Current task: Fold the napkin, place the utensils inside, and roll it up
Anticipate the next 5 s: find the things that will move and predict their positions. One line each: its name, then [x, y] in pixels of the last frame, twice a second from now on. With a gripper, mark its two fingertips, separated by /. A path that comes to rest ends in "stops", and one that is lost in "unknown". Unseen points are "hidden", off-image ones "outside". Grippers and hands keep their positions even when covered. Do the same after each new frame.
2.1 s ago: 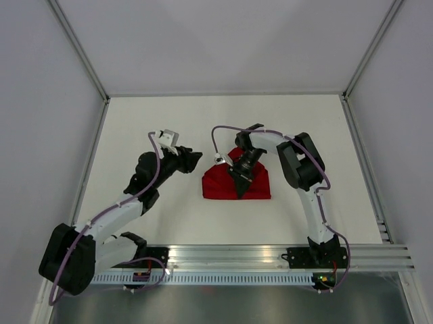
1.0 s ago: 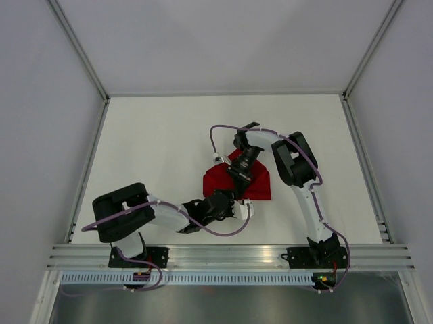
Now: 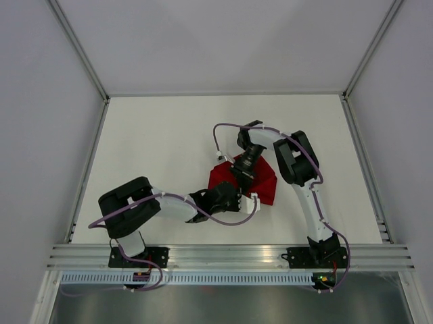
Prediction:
red cloth napkin: [244, 182] [245, 183] [245, 184] [246, 189] [244, 190] [242, 190] [240, 189] [237, 187] [233, 185] stops
robot's left gripper: [240, 196]/[240, 196] [241, 198]/[241, 198] [240, 198]/[240, 198] [244, 204]/[244, 204] [241, 204]/[241, 204] [241, 203]/[241, 203] [240, 202]/[240, 202] [238, 202]/[239, 201] [232, 193]/[234, 193] [208, 164]/[212, 165] [164, 121]/[173, 122]
robot's right gripper: [241, 197]/[242, 195] [239, 179]/[242, 174] [267, 146]/[273, 140] [272, 177]/[275, 168] [252, 210]/[252, 199] [243, 208]/[242, 196] [243, 210]/[243, 198] [241, 203]/[241, 202] [237, 201]/[236, 200] stops

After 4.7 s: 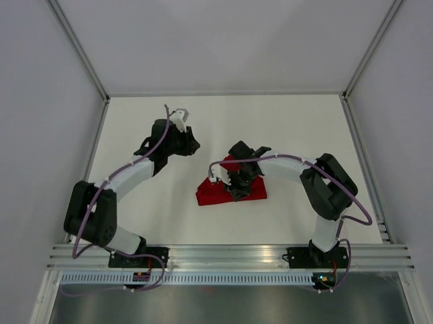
red cloth napkin: [231, 184] [231, 185] [235, 194] [237, 194] [238, 196] [239, 196] [239, 194] [241, 191] [240, 188] stops
robot's left gripper: [195, 145]/[200, 145] [163, 121]/[176, 124] [222, 168]/[229, 182] [230, 199]/[232, 212] [232, 203]/[234, 216] [233, 198]/[235, 210] [236, 205]/[237, 207] [239, 204]/[239, 206] [238, 199]/[239, 201] [240, 196]/[241, 197] [239, 200]/[240, 200]
robot's right gripper: [234, 199]/[234, 198] [234, 201]/[234, 200] [237, 208]/[237, 207] [238, 207]/[238, 207] [239, 207]/[239, 207] [239, 207]/[239, 207] [240, 207]/[240, 206] [239, 183]/[241, 178] [268, 155]/[272, 150] [262, 190]/[264, 179] [247, 207]/[246, 193]

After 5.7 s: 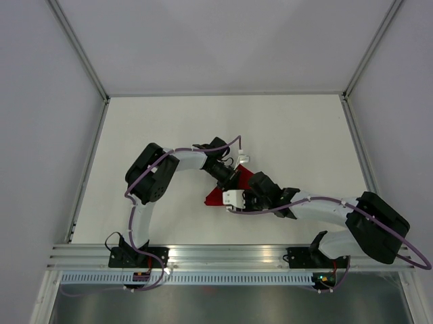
red cloth napkin: [239, 190] [237, 188] [237, 185] [232, 178] [233, 178] [235, 180] [237, 182] [238, 183] [238, 184] [239, 187] [239, 194]
robot's left gripper: [238, 201]/[239, 202] [235, 198]/[237, 200] [215, 176]/[220, 177] [193, 153]/[205, 157] [226, 170]/[234, 185] [229, 181]/[233, 199] [235, 184]/[237, 193] [237, 188]/[238, 191] [238, 189]/[239, 192] [239, 192]/[240, 194] [240, 201]/[240, 202]
robot's right gripper: [243, 203]/[243, 198] [241, 201]/[241, 198] [240, 197]/[240, 194] [235, 185]/[235, 183] [236, 185]/[236, 184] [238, 189]/[238, 188] [238, 189]/[238, 188] [239, 190]/[239, 189] [243, 173]/[246, 168] [263, 160]/[267, 153] [255, 205]/[256, 192]

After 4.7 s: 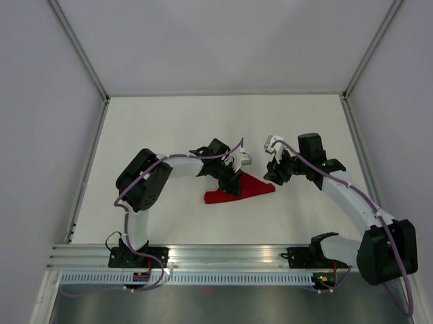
red cloth napkin: [239, 188] [238, 197] [236, 201] [234, 202] [233, 198] [232, 196] [232, 194] [232, 193] [234, 194] [236, 195] [239, 194]
robot's left gripper: [240, 195]/[240, 197] [240, 204]/[240, 204] [237, 207]/[237, 208] [235, 207]/[236, 207] [228, 195]/[232, 197] [200, 157]/[211, 161] [187, 158]/[200, 163] [224, 183]/[232, 196] [234, 192]/[239, 206] [237, 199]/[237, 203] [240, 197]/[240, 200]
robot's right gripper: [263, 177]/[268, 167] [251, 210]/[251, 197] [243, 213]/[241, 202] [239, 207]/[239, 204] [239, 205]/[238, 202] [237, 202]/[237, 199] [236, 198]/[236, 196] [237, 198]/[236, 197] [238, 200]/[238, 199] [239, 201]/[238, 199] [247, 185]/[247, 179]

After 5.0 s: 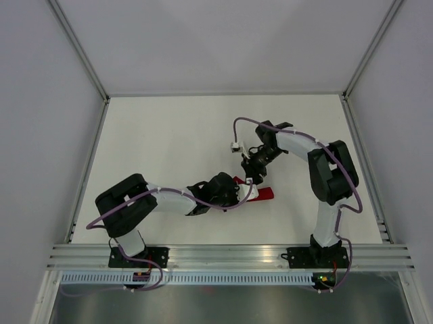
red cloth napkin: [239, 194] [240, 193] [239, 193] [238, 197] [237, 199] [239, 200] [239, 199] [239, 200] [240, 201] [242, 202] [244, 199]
robot's left gripper: [239, 198]/[240, 200] [241, 195]/[242, 197] [241, 196]/[241, 197] [239, 201]/[240, 202] [237, 200]/[238, 201] [215, 176]/[219, 178] [198, 153]/[206, 156] [222, 182]/[229, 190] [238, 198]/[242, 209] [243, 197]/[245, 204] [248, 201]/[248, 201]
robot's right gripper: [246, 188]/[246, 182] [269, 176]/[273, 166] [252, 199]/[253, 186] [245, 204]/[245, 192] [243, 201]/[243, 198] [246, 202]/[246, 198] [245, 197]/[244, 194] [245, 198]/[244, 196] [246, 202]/[246, 201] [247, 203]/[247, 202] [250, 200]/[250, 196]

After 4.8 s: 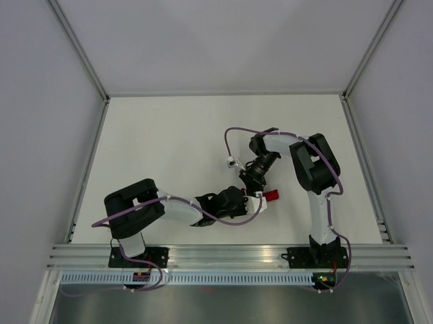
red cloth napkin: [244, 200] [244, 197] [242, 194] [239, 196] [237, 197] [235, 199] [233, 198] [229, 194] [222, 183] [218, 175] [217, 173]
robot's left gripper: [246, 202]/[246, 202] [247, 198]/[247, 198] [244, 196]/[244, 196] [241, 196]/[241, 196] [239, 199]/[239, 199] [237, 201]/[237, 201] [234, 198]/[235, 199] [214, 168]/[218, 169] [195, 143]/[200, 142] [191, 156]/[196, 155] [203, 170]/[210, 168]
robot's right gripper: [249, 202]/[249, 200] [257, 177]/[258, 171] [269, 183]/[274, 169] [252, 199]/[253, 185] [246, 207]/[245, 193] [242, 203]/[242, 191] [239, 198]/[239, 193] [237, 196]/[237, 192] [229, 187]/[230, 184] [225, 180]/[227, 178] [221, 179]/[223, 177]

